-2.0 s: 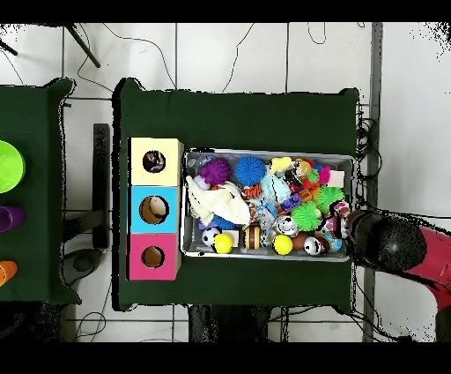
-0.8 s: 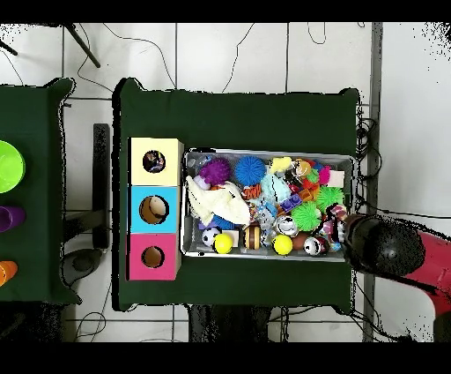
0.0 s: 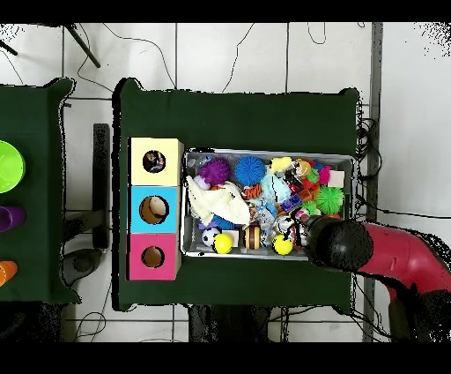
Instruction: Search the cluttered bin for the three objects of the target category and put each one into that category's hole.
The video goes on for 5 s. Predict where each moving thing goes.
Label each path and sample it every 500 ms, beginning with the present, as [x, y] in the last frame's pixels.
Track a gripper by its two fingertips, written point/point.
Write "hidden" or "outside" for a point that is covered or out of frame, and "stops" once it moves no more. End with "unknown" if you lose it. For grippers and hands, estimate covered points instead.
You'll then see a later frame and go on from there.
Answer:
pink and white spotted plush toy: [296, 224] [285, 220] [271, 218] [258, 218] [252, 218] [247, 219] [245, 219] [245, 219] [253, 217] [266, 217] [270, 219]
gripper: [309, 225]/[309, 225] [297, 220]/[297, 220] [285, 217]/[285, 217] [272, 218]/[272, 218] [266, 219]/[266, 219] [263, 220]/[263, 220] [260, 221]/[260, 221] [261, 222]/[261, 222] [269, 221]/[269, 221] [280, 222]/[280, 222] [284, 226]/[284, 226]

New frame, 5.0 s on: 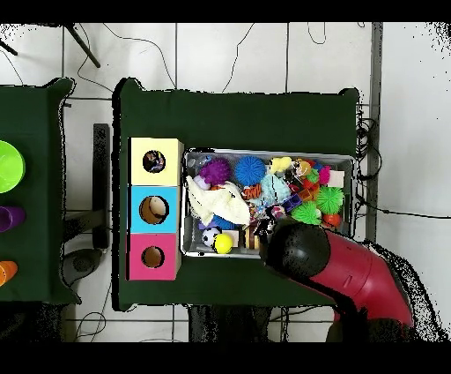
pink and white spotted plush toy: [270, 219] [262, 217] [254, 222] [247, 224] [247, 226] [244, 229] [239, 232] [235, 230] [229, 227] [220, 226] [212, 225]
gripper: [284, 226]/[284, 226] [275, 224]/[275, 224] [268, 228]/[268, 228] [261, 232]/[261, 232] [256, 235]/[256, 235] [254, 236]/[254, 236] [248, 241]/[248, 241] [243, 240]/[243, 240] [240, 235]/[240, 235] [228, 236]/[228, 236] [220, 236]/[220, 236]

